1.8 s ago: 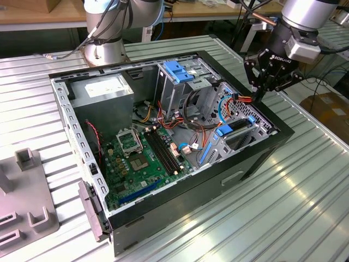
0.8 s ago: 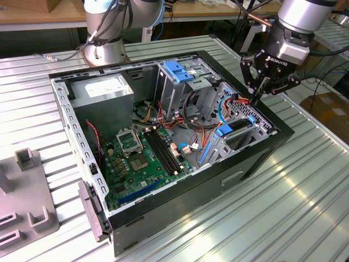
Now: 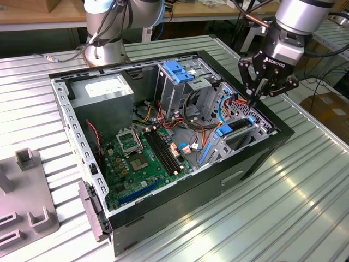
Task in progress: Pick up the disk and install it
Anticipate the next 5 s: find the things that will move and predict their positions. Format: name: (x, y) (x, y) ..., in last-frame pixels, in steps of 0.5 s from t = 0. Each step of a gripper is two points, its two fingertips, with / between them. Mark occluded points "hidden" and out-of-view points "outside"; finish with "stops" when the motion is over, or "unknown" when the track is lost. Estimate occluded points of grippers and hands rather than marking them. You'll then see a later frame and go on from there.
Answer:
power connector with coloured wires: (249, 104) (248, 104) (247, 105) (246, 106) (245, 106) (245, 107) (244, 107) (243, 107) (242, 108) stops
gripper: (249, 101)/(252, 102) (248, 101)/(251, 103) (248, 102)/(251, 104) (248, 103)/(251, 104) (247, 104)/(250, 105) (247, 104)/(250, 106) (246, 104)/(249, 106) (245, 105)/(248, 106) (245, 105)/(247, 107) (245, 106)/(247, 107) (243, 107)/(245, 109)

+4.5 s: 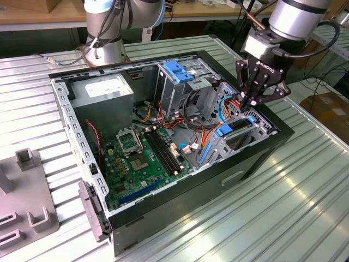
power connector with coloured wires: (242, 109) (242, 111) (241, 112) (241, 114) (240, 115) stops
gripper: (245, 106)/(247, 107) (243, 107)/(245, 109) (242, 110)/(244, 112) (243, 111)/(245, 113) stops

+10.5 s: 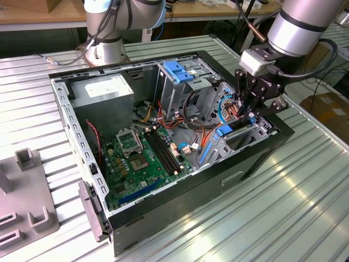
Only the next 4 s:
gripper: (242, 113)/(246, 118) (242, 113)/(247, 117) (245, 114)/(245, 115) (245, 114)/(245, 115) (245, 114)/(245, 115) (244, 115)/(244, 115) (246, 111)/(247, 111) (249, 107)/(249, 107) (250, 106)/(250, 106)

